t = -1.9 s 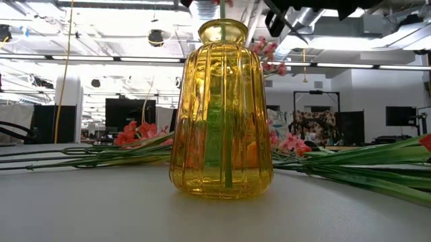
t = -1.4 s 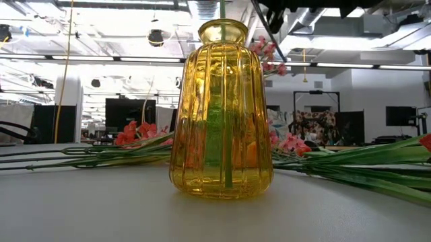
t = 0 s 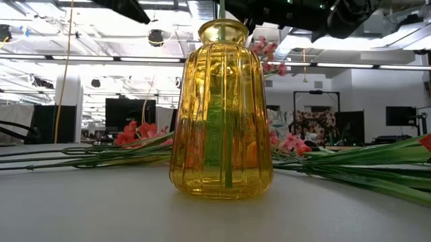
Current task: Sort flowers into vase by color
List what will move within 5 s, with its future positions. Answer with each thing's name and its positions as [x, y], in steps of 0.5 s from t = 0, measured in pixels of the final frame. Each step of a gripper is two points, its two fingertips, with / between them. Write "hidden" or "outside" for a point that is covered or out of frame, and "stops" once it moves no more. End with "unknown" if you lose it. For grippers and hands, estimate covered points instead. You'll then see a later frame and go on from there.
red flower sprig: [215, 5] [210, 10] [208, 20] [205, 31] [203, 34] [202, 28] [199, 30] stops
red flower sprig: [133, 140] [133, 140] [133, 140] [133, 140] [133, 140] [133, 140] [133, 140] [133, 140] [134, 140] [140, 140] [145, 140]
robot's left gripper: [147, 23]/[143, 22] [134, 42]/[130, 41] [134, 43]/[131, 43] [134, 44]/[131, 43] [134, 45]/[130, 44] [141, 57]/[139, 60] [142, 74]/[138, 81] [139, 113]/[129, 117] [149, 138]/[136, 142] [155, 150]/[143, 154] [152, 151]/[142, 154]
robot's right gripper: outside [205, 13]/[205, 14] [205, 15]/[205, 18] [216, 23]/[215, 30] [238, 33]/[237, 42] [249, 21]/[247, 30] [249, 21]/[247, 31] [249, 21]/[247, 31] [249, 21]/[247, 31] [253, 34]/[251, 43] [254, 35]/[252, 44]

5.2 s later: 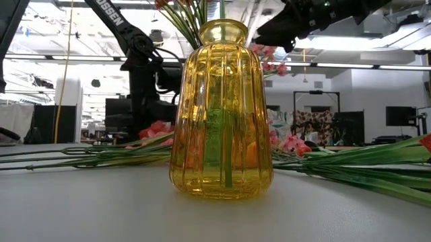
red flower sprig: [147, 140] [160, 136] [168, 93] [190, 42] [194, 24] [200, 21] [207, 28] [209, 30] [205, 24] [205, 24] [207, 31]
robot's left gripper: [147, 152]/[142, 154] [147, 147]/[147, 147] [160, 104]/[160, 104] [194, 47]/[194, 47] [210, 12]/[210, 12] [212, 11]/[212, 11] [226, 28]/[226, 28] [225, 33]/[225, 33] [226, 14]/[226, 14] [225, 13]/[225, 13] [226, 25]/[225, 20]
robot's right gripper: [259, 31]/[257, 41] [279, 7]/[275, 19] stops

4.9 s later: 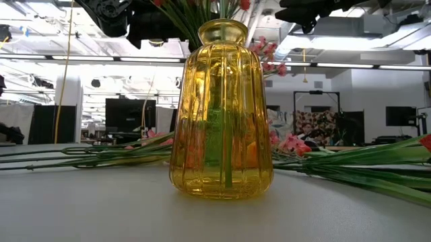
red flower sprig: [207, 30] [205, 36] [201, 42] [202, 44] [204, 45] stops
pink flower sprig: [291, 149] [291, 149] [291, 149] [291, 149] [291, 149] [291, 149] [289, 150] [276, 150] [266, 150] [261, 150] [260, 149]
robot's left gripper: [226, 23]/[225, 20] [215, 36]/[212, 30] [180, 34]/[176, 30] [172, 31]/[167, 26] [147, 28]/[142, 22] [148, 47]/[143, 41] [158, 64]/[153, 59] stops
robot's right gripper: [281, 5]/[277, 17] [281, 5]/[277, 17] [284, 13]/[280, 25] [284, 13]/[280, 26] [282, 44]/[284, 54] [278, 107]/[285, 113] [293, 150]/[301, 152] [278, 148]/[286, 151] [273, 154]/[282, 157] [257, 155]/[267, 159] [259, 163]/[264, 165]

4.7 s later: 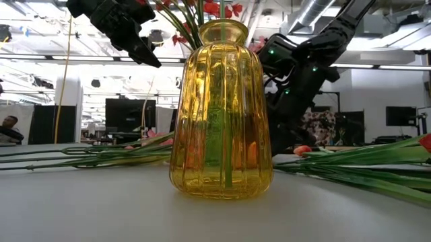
pink flower sprig: [260, 149] [260, 149] [265, 139] [283, 102] [294, 57] [295, 20] [284, 12] [282, 14] [278, 17] [257, 23] [242, 31]
robot's right gripper: [256, 159]/[265, 163] [258, 163]/[260, 164] [266, 142]/[266, 142] [294, 97]/[294, 98] [304, 53]/[304, 53] [304, 18]/[304, 18] outside outside/[273, 0] [287, 12]/[287, 12] [253, 24]/[254, 25] [237, 37]/[237, 37]

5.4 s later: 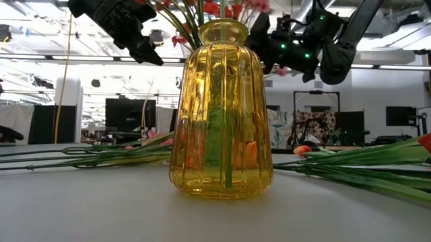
red flower sprig: [198, 30] [198, 30] [198, 30] [198, 30] [198, 30] [198, 30] [198, 30] [198, 30] [198, 30] [196, 31] [190, 35]
pink flower sprig: [237, 39] [237, 46] [237, 54] [239, 59] [239, 59] [248, 64] [251, 63] [255, 62] stops
robot's left gripper: [161, 63]/[155, 57] [161, 63]/[155, 57] [161, 63]/[155, 57] [160, 63]/[155, 57] [160, 63]/[155, 57] [160, 63]/[155, 57] [158, 64]/[153, 57] [143, 71]/[137, 62] [141, 68]/[133, 58] [124, 74]/[118, 62] [103, 83]/[96, 69]
robot's right gripper: [236, 39]/[236, 39] [235, 47]/[235, 47] [232, 64]/[233, 65] [231, 76]/[233, 78] [223, 82]/[230, 89] [248, 96]/[256, 100] [278, 92]/[285, 96] [298, 88]/[304, 92] [332, 108]/[337, 107] [335, 109]/[340, 108] [335, 109]/[340, 108]

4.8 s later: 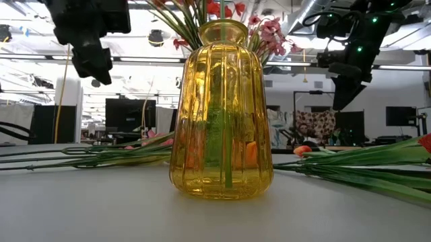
red flower sprig: [194, 32] [185, 39] [176, 47] [175, 52] [171, 59] [171, 59] [172, 60] [173, 39] [175, 32] [176, 39] [178, 41]
red flower sprig: [207, 46] [207, 46] [207, 46] [207, 46] [207, 46] [207, 46] [207, 46] [205, 46] [205, 47] [198, 48] [197, 48]
bunch of long-stemmed pink flowers: [111, 155] [111, 155] [111, 155] [108, 155] [101, 155] [100, 155] [104, 153] [116, 109] [108, 76] [120, 74] [130, 71]
robot's left gripper: [108, 82]/[103, 69] [91, 111]/[85, 101] [89, 140]/[85, 139] [85, 145]/[84, 146] [69, 162]/[67, 165] [67, 163]/[66, 166] [68, 163]/[68, 163] [81, 111]/[81, 111] [93, 79]/[93, 79] [115, 64]/[115, 64] [124, 82]/[124, 82]

